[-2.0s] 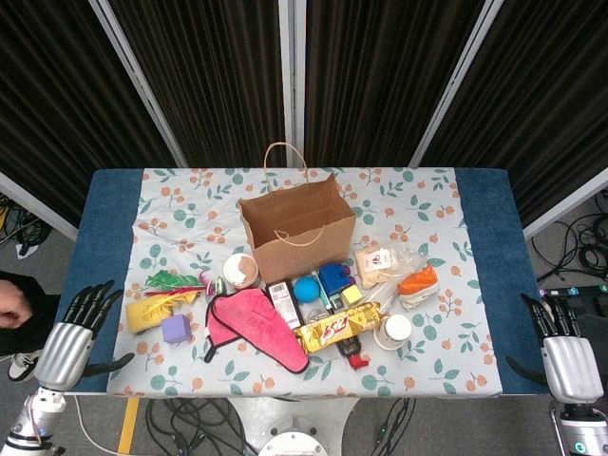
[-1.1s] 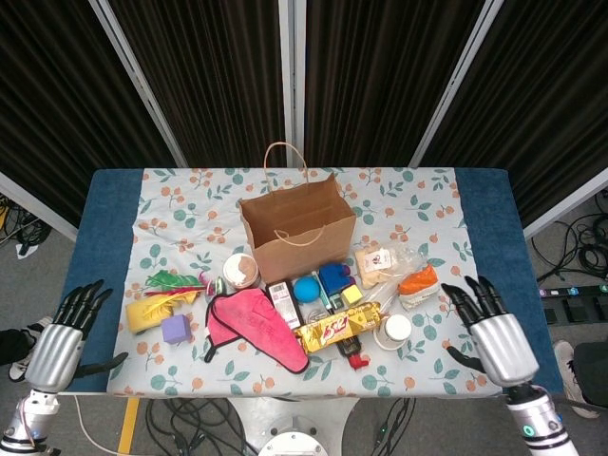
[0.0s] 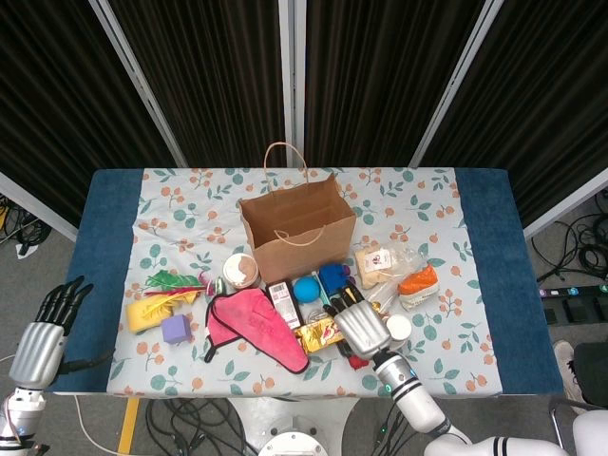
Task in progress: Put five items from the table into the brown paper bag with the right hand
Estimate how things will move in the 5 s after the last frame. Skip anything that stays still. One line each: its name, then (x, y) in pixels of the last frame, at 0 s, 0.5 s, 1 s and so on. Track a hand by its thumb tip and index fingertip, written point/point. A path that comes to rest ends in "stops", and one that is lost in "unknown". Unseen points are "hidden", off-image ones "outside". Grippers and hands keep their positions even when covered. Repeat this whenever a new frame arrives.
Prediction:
gold foil snack pack: (338, 328) (339, 326) (328, 272) (292, 209) (273, 197) (280, 221) hidden hidden hidden hidden hidden
left robot hand: (114, 351)/(93, 285) (114, 351)/(93, 286) (121, 351)/(103, 286) (125, 344)/(107, 280) (127, 342)/(108, 278) (128, 343)/(111, 279) (134, 344)/(117, 279) (138, 346)/(122, 282) stops
right robot hand: (337, 335)/(324, 307) (337, 334)/(326, 309) (341, 286)/(329, 244) (291, 227)/(295, 186) (267, 212)/(278, 169) (278, 222)/(289, 155) (324, 221)/(337, 149) (412, 253)/(412, 193) (459, 304)/(451, 260) (443, 309)/(436, 275) (426, 305)/(417, 275)

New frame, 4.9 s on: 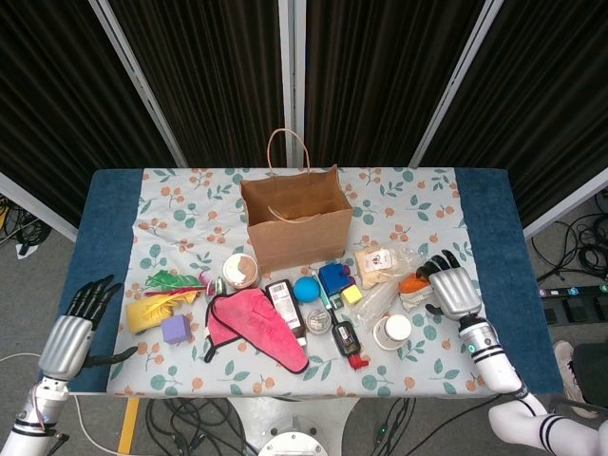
orange and white packet: (418, 287) (422, 290) (432, 275) (343, 205) (307, 194) hidden hidden hidden hidden hidden hidden
white paper cup: (392, 332) (392, 332) (392, 332) (392, 332) (392, 332) (392, 332) (392, 332) (392, 332) (392, 332) (390, 332) (386, 298)
left robot hand: (137, 349)/(122, 284) (136, 348)/(120, 283) (139, 350)/(123, 284) (133, 346)/(116, 282) (128, 343)/(110, 279) (131, 344)/(113, 281) (138, 347)/(123, 282) (136, 350)/(118, 284) stops
right robot hand: (427, 306)/(417, 275) (423, 303)/(417, 278) (428, 289)/(427, 265) (349, 221)/(345, 193) (309, 201)/(303, 170) (329, 199)/(331, 159) (427, 289)/(426, 248) (415, 349)/(401, 306) (396, 351)/(381, 310) (397, 345)/(388, 313) (392, 316)/(387, 283)

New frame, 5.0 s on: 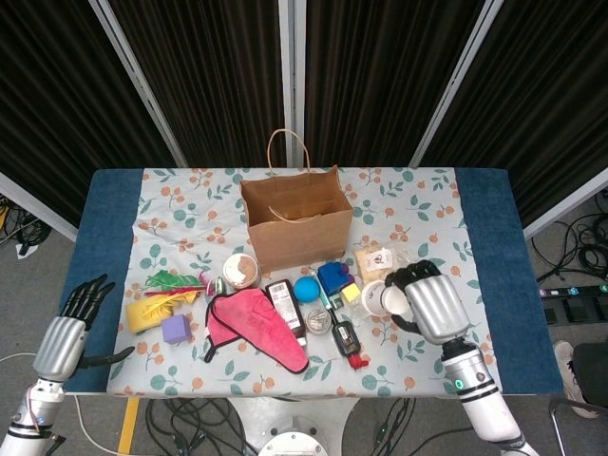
white paper cup: (386, 298) (358, 205) (307, 191) (307, 208) (325, 210) (325, 210) (325, 210) (325, 210) (325, 210) (325, 210) hidden
clear plastic wrapper: (384, 293) (396, 306) (396, 306) (396, 306) (396, 306) (396, 306) (396, 306) (396, 306) (385, 286) (323, 204) (275, 169)
right robot hand: (392, 316)/(387, 283) (367, 233)/(365, 195) (316, 211)/(309, 172) (323, 218)/(310, 169) (366, 242)/(355, 194) (389, 293)/(372, 256) (397, 321)/(376, 290) (393, 320)/(376, 296) (387, 298)/(375, 273) (336, 219)/(333, 178) (274, 186)/(286, 146)

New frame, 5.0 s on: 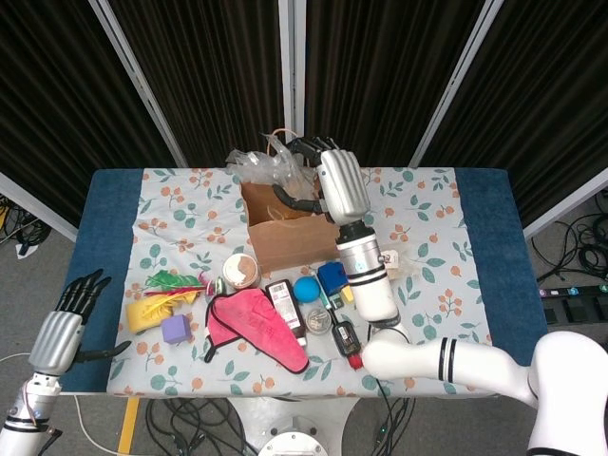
clear plastic wrapper: (275, 169) (282, 165) (316, 190) (323, 207) (323, 207) (323, 207) (323, 207) (323, 207) (323, 207) hidden (325, 211)
clear bag of beige snacks: (385, 265) (385, 265) (385, 265) (385, 265) (385, 265) (383, 265) (390, 253) (387, 206) (327, 169) (293, 187) (281, 212)
right robot hand: (274, 186)/(286, 146) (284, 182)/(306, 143) (289, 199)/(302, 139) (388, 219)/(387, 153) (410, 279)/(396, 228) (391, 282)/(378, 240) (391, 268)/(382, 232) (388, 226)/(383, 186) (332, 190)/(323, 146) (300, 193)/(289, 141) (325, 192)/(325, 116)

